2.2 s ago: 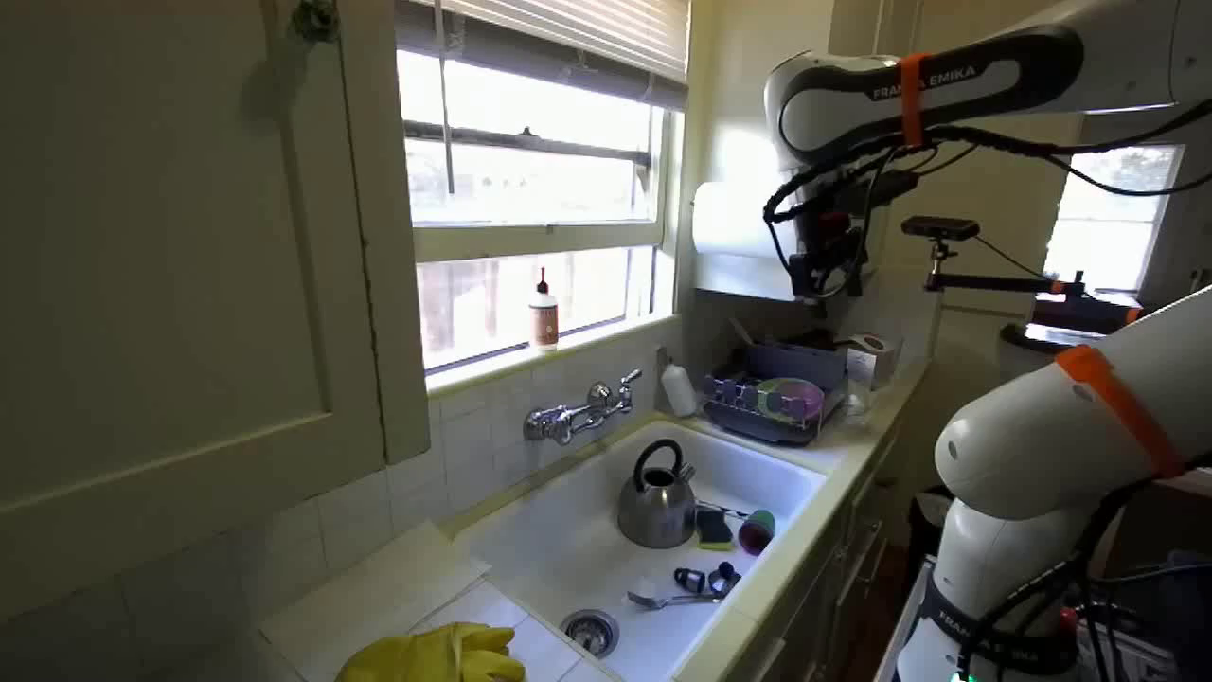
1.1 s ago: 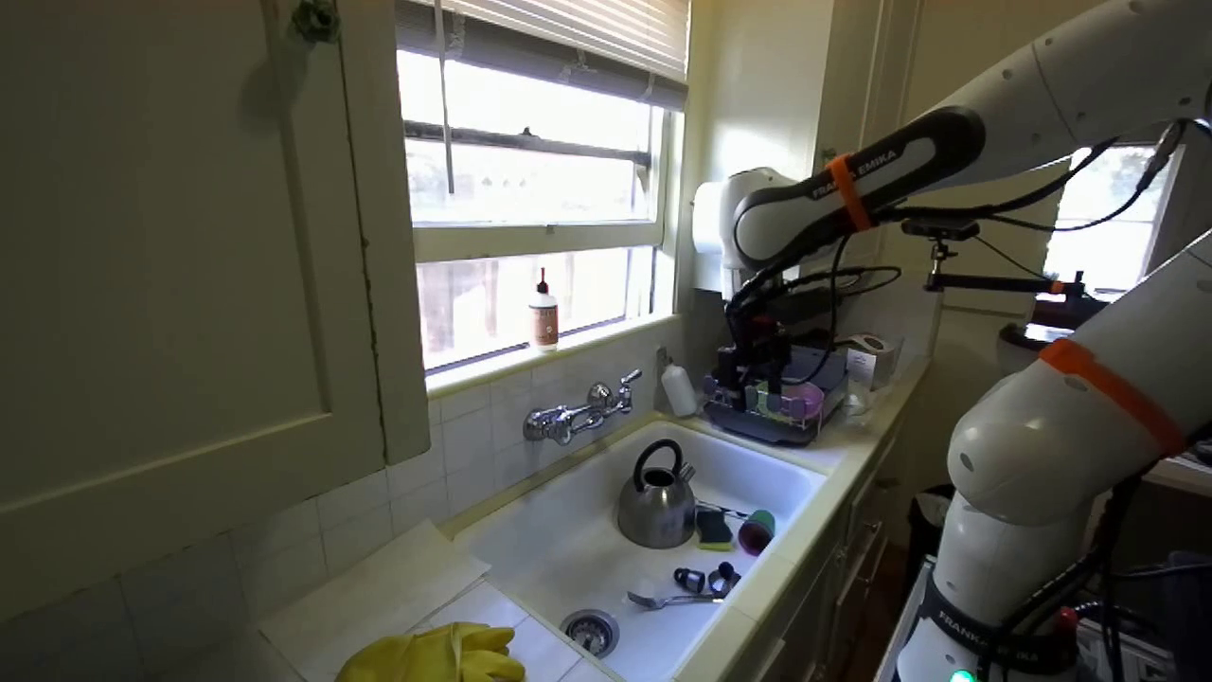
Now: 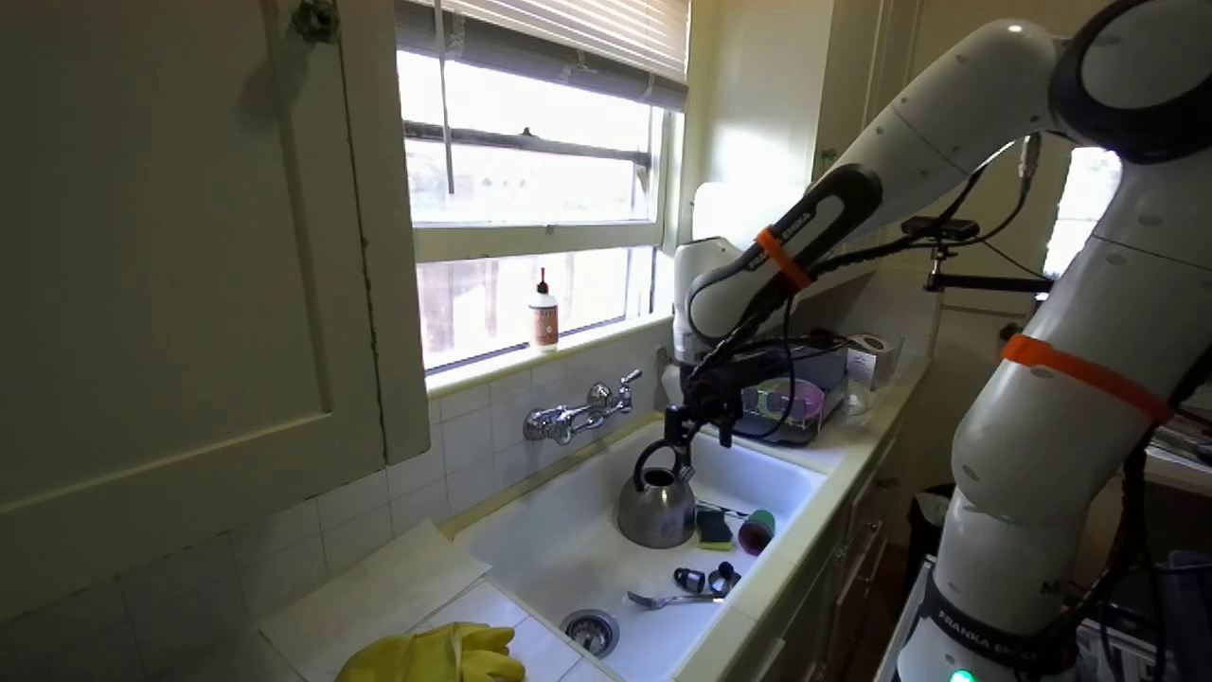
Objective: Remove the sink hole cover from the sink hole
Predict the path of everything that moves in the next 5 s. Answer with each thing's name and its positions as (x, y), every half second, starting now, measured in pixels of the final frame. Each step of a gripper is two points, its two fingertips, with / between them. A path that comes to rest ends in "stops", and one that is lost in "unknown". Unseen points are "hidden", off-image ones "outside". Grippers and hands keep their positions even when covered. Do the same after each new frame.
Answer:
gripper: (725, 446)/(689, 463) (656, 507)/(618, 521) (621, 541)/(582, 548) (619, 546)/(579, 553) (607, 583)/(566, 589) (592, 613)/(550, 617) (582, 627)/(543, 629) (571, 636)/(552, 636) (570, 640)/(564, 640) (571, 628)/(564, 628) (564, 598)/(557, 598)

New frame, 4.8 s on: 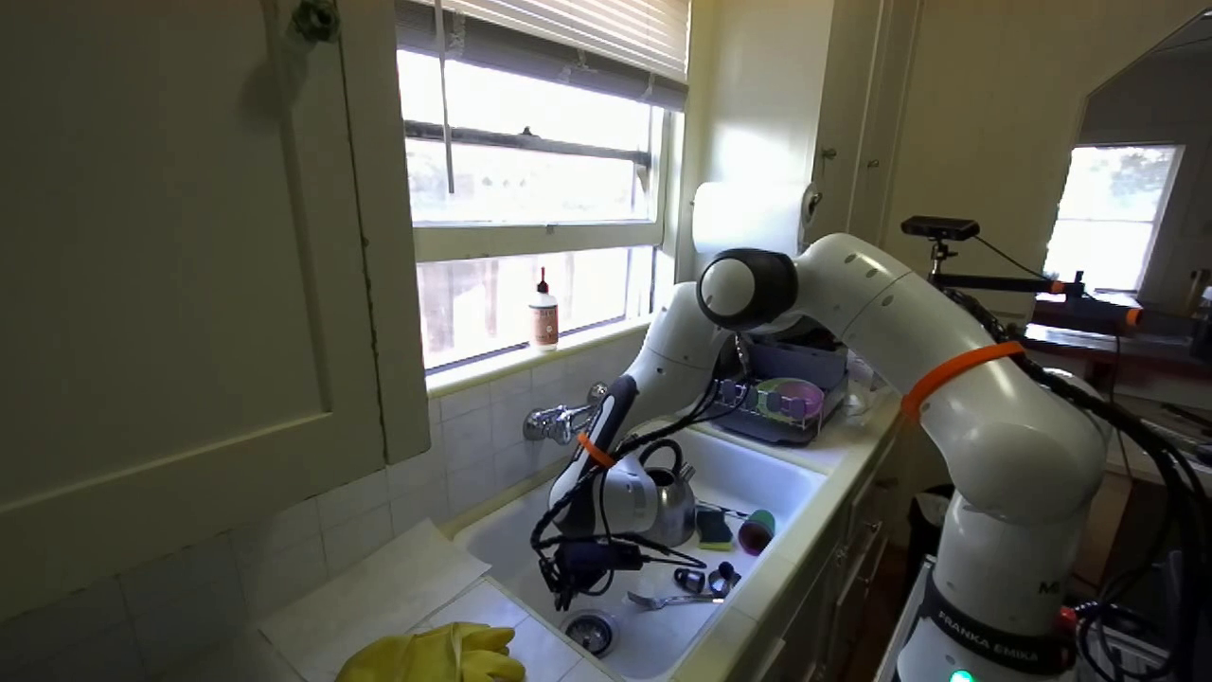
metal sink strainer cover: (591, 635) (591, 635) (591, 635) (591, 635) (591, 635) (591, 634) (590, 631) (583, 617) (576, 604) (577, 587) (589, 567)
gripper: (564, 607)/(558, 607) (566, 599)/(562, 600) (590, 613)/(561, 619) (595, 621)/(554, 632) (580, 633)/(561, 638) (571, 637)/(567, 638) (571, 637)/(569, 638) (569, 621)/(567, 622) (562, 587)/(560, 587) (564, 572)/(562, 572) (578, 554)/(576, 555)

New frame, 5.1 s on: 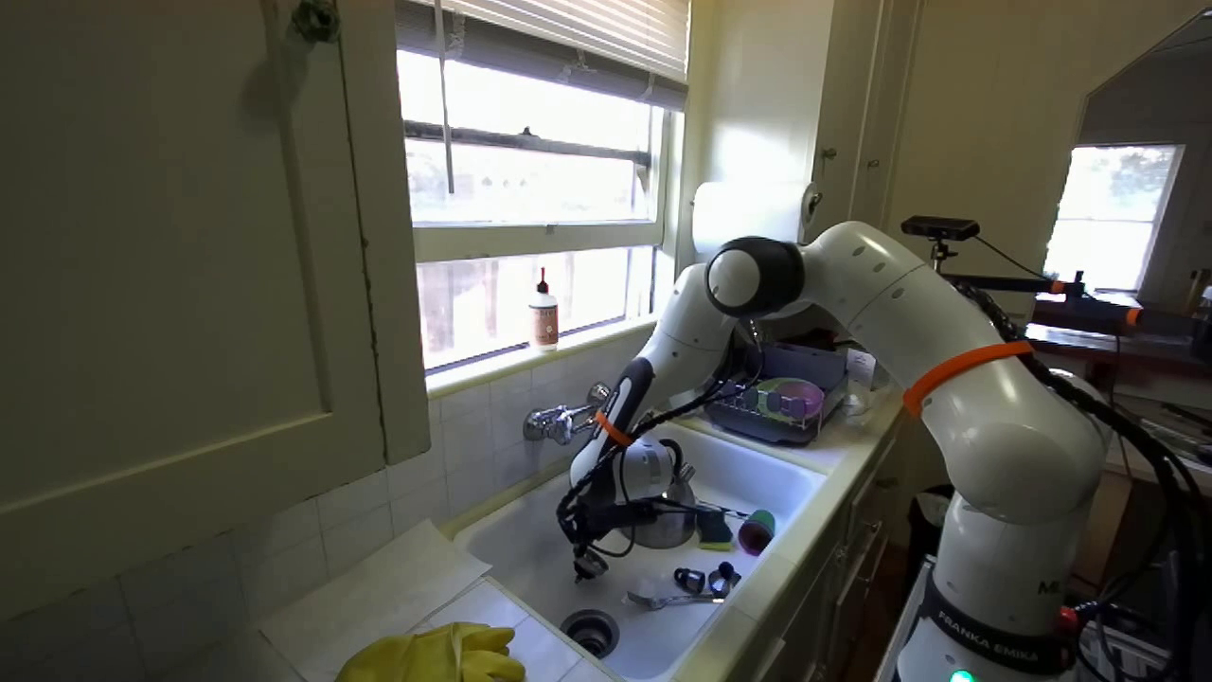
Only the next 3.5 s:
gripper: (580, 553)/(577, 554) (590, 553)/(581, 554) (602, 546)/(572, 551) (610, 541)/(573, 547) (622, 535)/(585, 543) (636, 528)/(600, 539) (651, 528)/(614, 539) (656, 521)/(619, 533)

